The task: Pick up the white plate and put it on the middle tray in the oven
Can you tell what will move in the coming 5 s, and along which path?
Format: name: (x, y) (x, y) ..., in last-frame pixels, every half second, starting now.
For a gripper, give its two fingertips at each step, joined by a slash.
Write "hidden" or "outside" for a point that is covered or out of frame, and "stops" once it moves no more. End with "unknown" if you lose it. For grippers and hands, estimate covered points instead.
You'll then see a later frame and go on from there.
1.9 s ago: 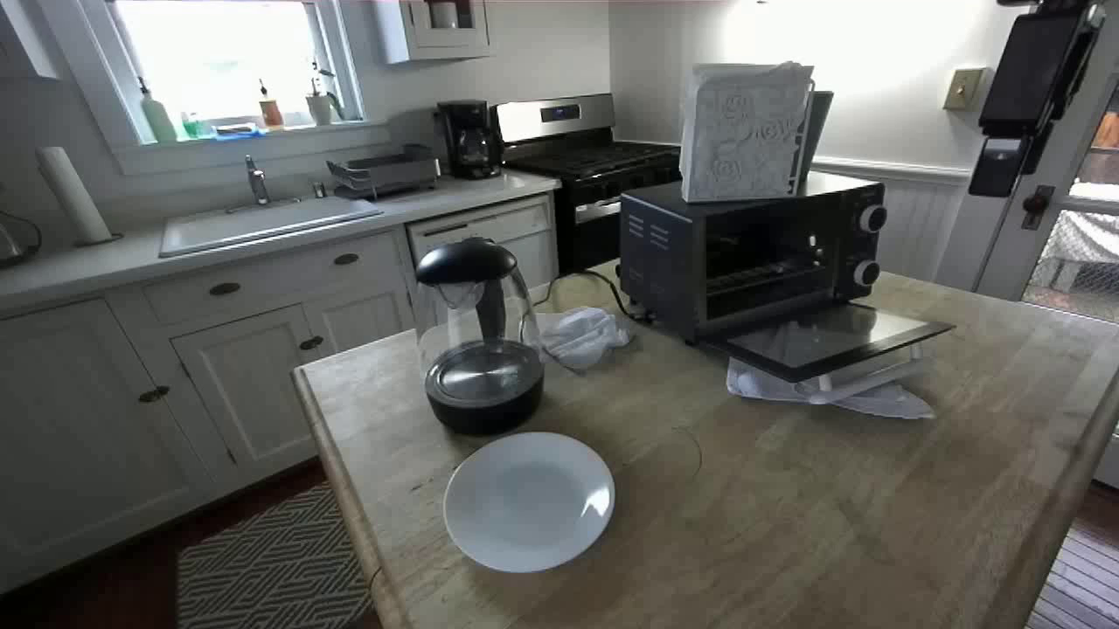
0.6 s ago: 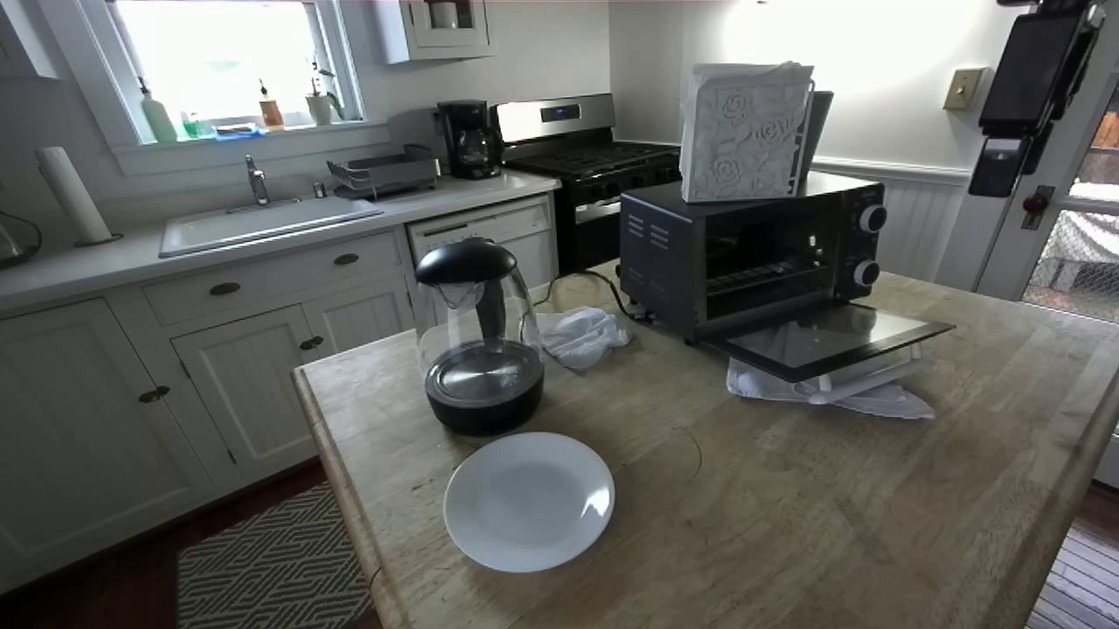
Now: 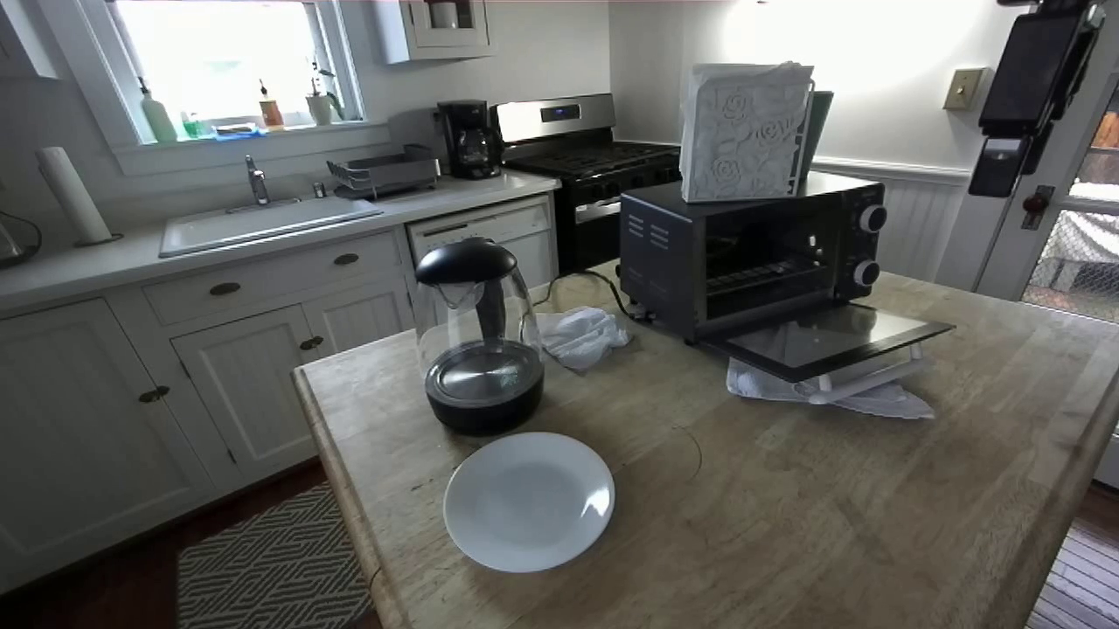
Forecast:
gripper: (1014, 172)/(987, 194) (946, 229)/(923, 241) (824, 336)/(781, 334) (716, 388)/(657, 375) (655, 434)/(596, 430) (653, 442)/(602, 449) (650, 445)/(599, 450) (630, 451)/(577, 449) (608, 463)/(554, 459) (593, 469)/(538, 465) (576, 476)/(535, 473)

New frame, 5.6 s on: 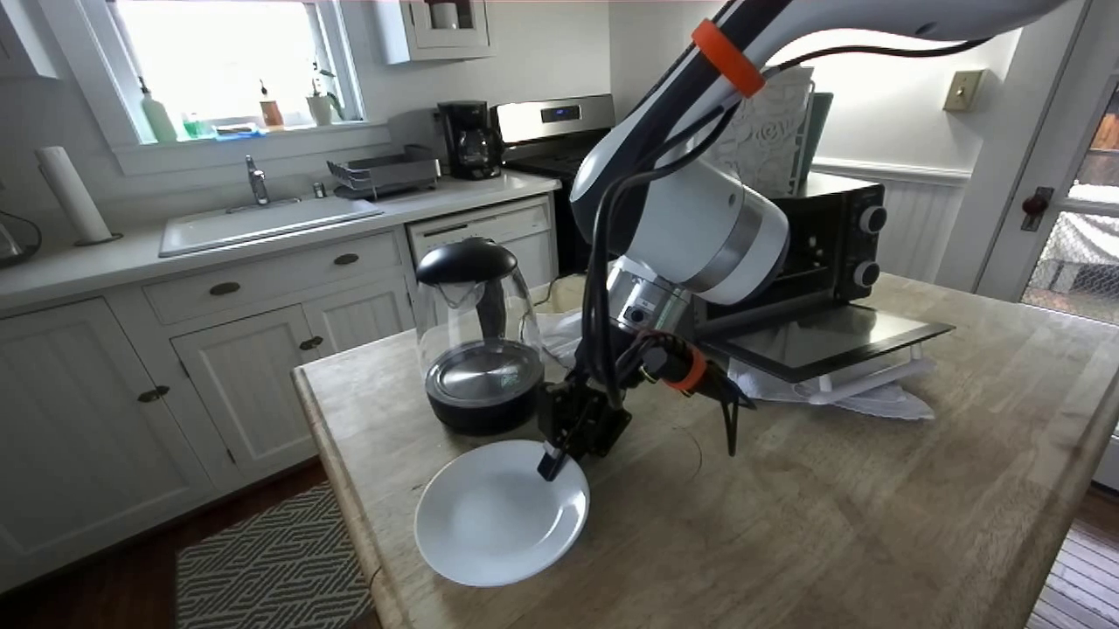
white plate: (502, 514) (503, 506) (546, 496) (710, 462) (812, 377) (840, 335) (857, 301) (848, 298) (820, 284) (788, 257) (765, 257)
gripper: (558, 478)/(549, 478) (552, 462)/(546, 461) (592, 450)/(588, 447) (735, 432)/(733, 428) (853, 372)/(852, 367) (887, 326)/(885, 320) (901, 309)/(899, 304) (899, 312)/(896, 307) (862, 289)/(860, 284) (830, 268)/(827, 263) (799, 270)/(797, 265)

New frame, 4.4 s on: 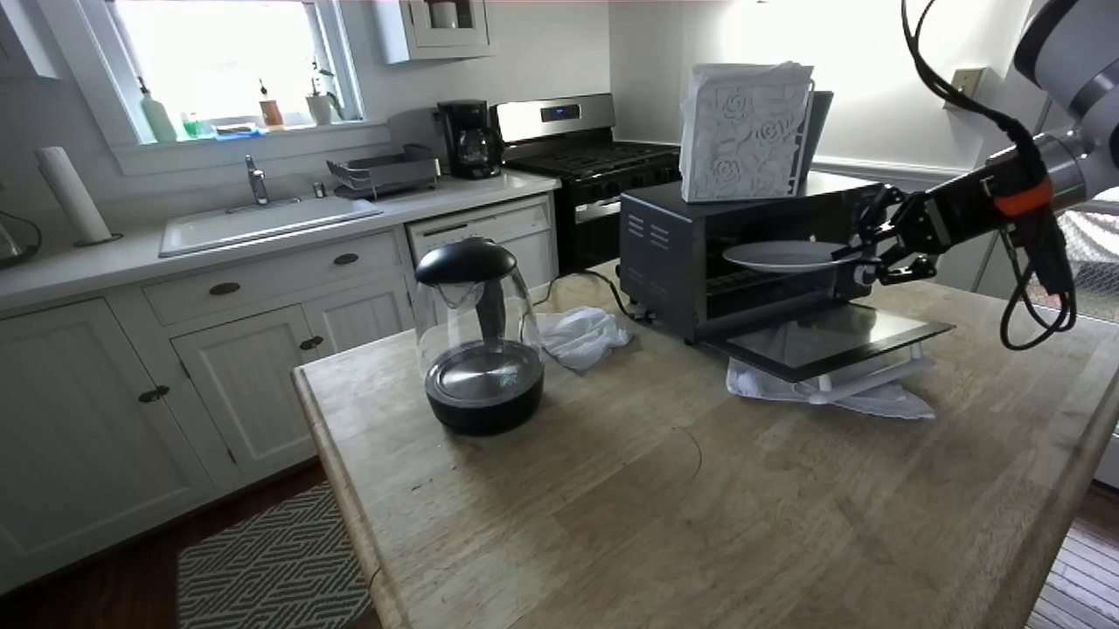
white plate: (792, 257) (770, 257) (748, 257) (740, 257) stops
gripper: (835, 269)/(833, 264) (805, 270)/(803, 265) (778, 268)/(776, 264) (766, 269)/(763, 263) (774, 284)/(763, 257) (776, 281)/(765, 254) (769, 261)/(768, 259) (772, 261)/(771, 259) (780, 262)/(779, 259) (797, 269)/(790, 252) (804, 263)/(799, 251)

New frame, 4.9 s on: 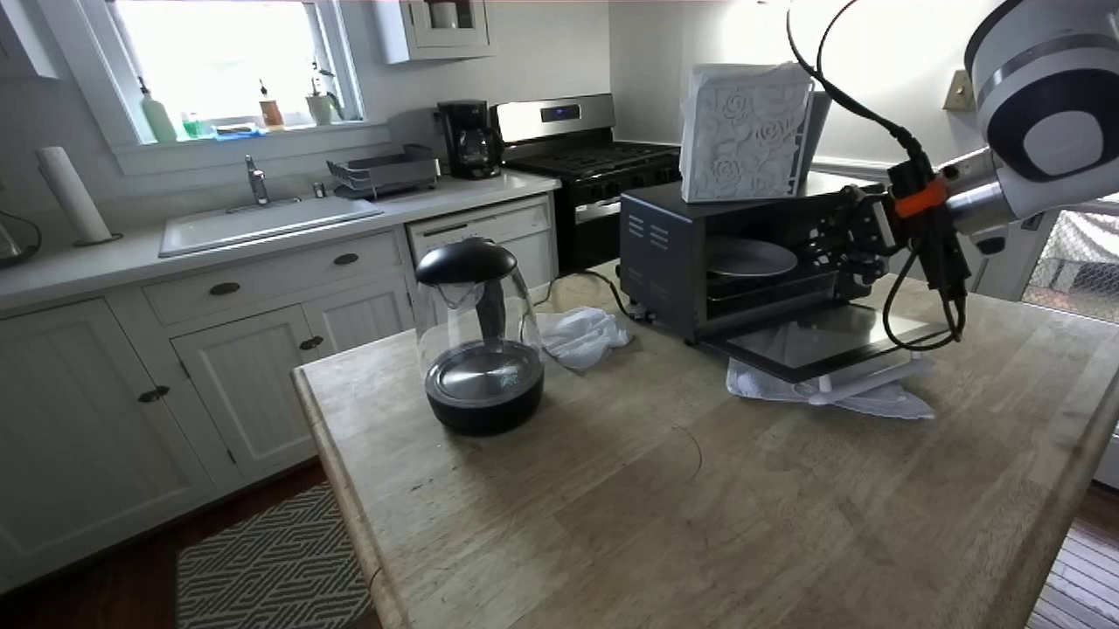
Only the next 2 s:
gripper: (800, 261)/(796, 250) (832, 279)/(826, 266) (941, 276)/(936, 266) (1084, 242)/(1084, 198) outside

